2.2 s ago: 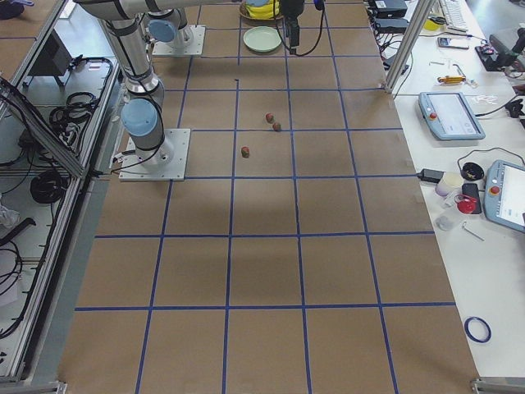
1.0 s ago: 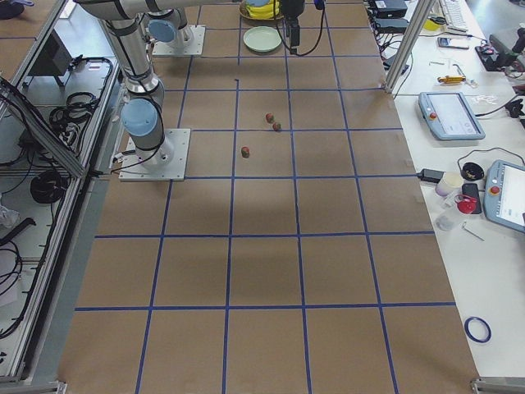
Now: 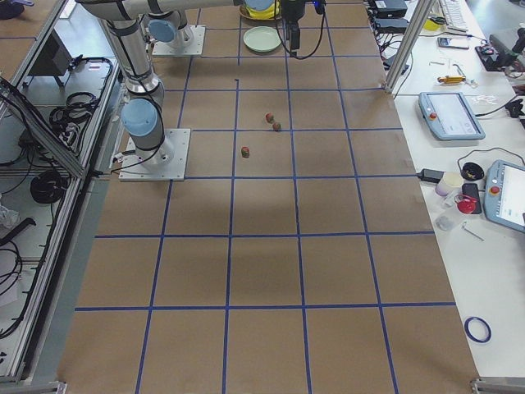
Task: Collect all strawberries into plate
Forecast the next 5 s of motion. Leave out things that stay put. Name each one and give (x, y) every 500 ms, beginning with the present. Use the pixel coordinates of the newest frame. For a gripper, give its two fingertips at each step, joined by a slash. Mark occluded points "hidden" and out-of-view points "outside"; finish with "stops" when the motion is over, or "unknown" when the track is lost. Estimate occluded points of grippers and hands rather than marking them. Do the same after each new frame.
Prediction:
red strawberry: (245, 152) (245, 152) (245, 152) (245, 152) (245, 152) (245, 152) (257, 135) (269, 119) (271, 101) (272, 85) hidden
robot's right gripper: (289, 45)/(292, 61) (282, 73)/(285, 89) (271, 106)/(273, 121) (256, 127)/(259, 143) (245, 141)/(248, 157) (244, 146)/(246, 157) (259, 139)/(259, 146) (272, 109)/(271, 116) (274, 84)/(273, 91) (272, 82)/(271, 88) (274, 76)/(272, 89)

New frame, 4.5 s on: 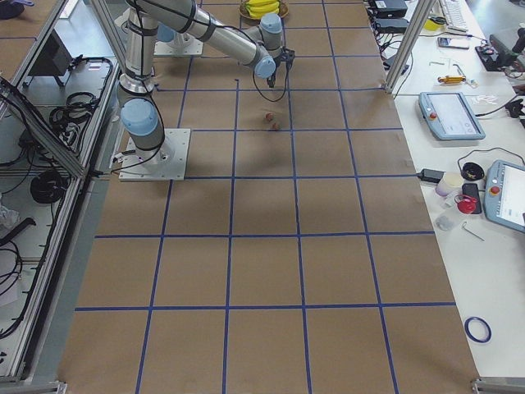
red strawberry: (276, 126) (276, 126) (276, 126) (276, 126) (276, 126) (276, 126) (274, 109) (272, 92) (268, 82) (263, 80) (258, 78)
robot's right gripper: (272, 81)/(271, 87) (274, 77)/(271, 90) (279, 90)/(277, 104) (278, 113)/(276, 128) (277, 120)/(276, 130) (276, 123)/(275, 131) (280, 121)/(279, 126) (280, 94)/(279, 99) (257, 75)/(258, 80) (255, 75)/(256, 81) (266, 79)/(265, 91)

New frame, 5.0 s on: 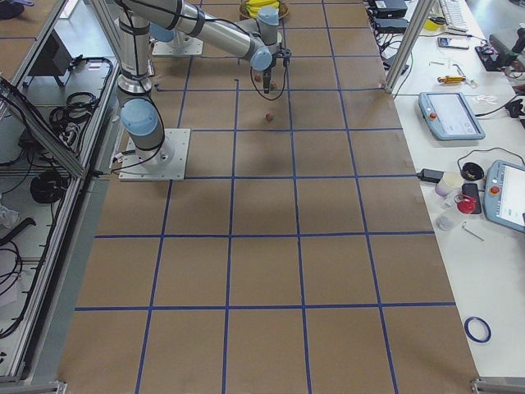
red strawberry: (269, 117) (269, 118) (269, 118) (269, 119) (275, 99) (278, 81) (273, 73) stops
robot's right gripper: (266, 80)/(265, 92) (274, 104)/(273, 117) (272, 112)/(270, 125) (270, 116)/(268, 125) (277, 106)/(276, 111) (280, 73)/(279, 78) (276, 67)/(274, 72) (272, 65)/(270, 73) (274, 59)/(274, 74) (284, 56)/(283, 73) (288, 49)/(288, 65)

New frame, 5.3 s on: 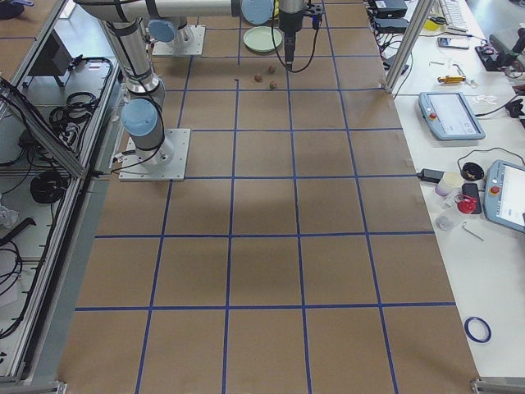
red strawberry: (272, 70) (272, 70) (272, 70) (272, 70) (272, 70) (272, 70) (270, 61) (268, 48) (264, 45) (261, 45) hidden
robot's left gripper: outside outside/(275, 5) (277, 24)/(280, 35) (277, 45)/(279, 56) (274, 62)/(276, 73) (271, 68)/(272, 75) (272, 64)/(272, 69) (265, 42)/(265, 47) (259, 39)/(258, 44) (265, 41)/(265, 54) (262, 63)/(263, 75)

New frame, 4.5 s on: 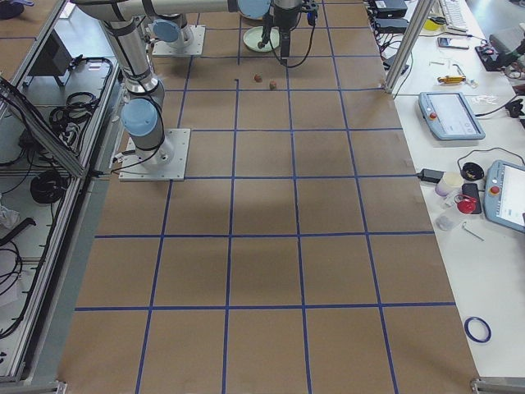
red strawberry: (258, 78) (258, 78) (258, 78) (261, 66) (266, 45) (261, 44) (255, 44) stops
robot's left gripper: (265, 40)/(265, 52) (263, 62)/(264, 74) (258, 72)/(258, 81) (260, 70)/(260, 74) (265, 43)/(265, 47) (264, 35)/(263, 40) (266, 36)/(265, 47) (272, 56)/(275, 66) (271, 74)/(275, 82) (270, 80)/(274, 88) (271, 83)/(273, 87)

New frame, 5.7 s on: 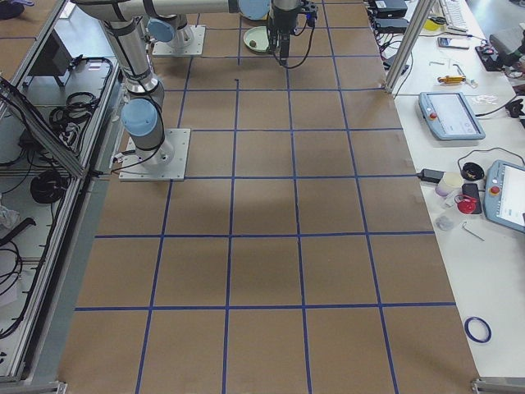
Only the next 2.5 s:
red strawberry: (272, 52) (273, 43) (275, 37) stops
robot's left gripper: (268, 48)/(268, 54) (261, 38)/(260, 43) (273, 18)/(273, 31) outside outside outside
robot's right gripper: (282, 49)/(283, 65) (282, 49)/(283, 65) (284, 49)/(285, 65) (286, 48)/(287, 64) (287, 45)/(289, 61) (292, 42)/(293, 58)

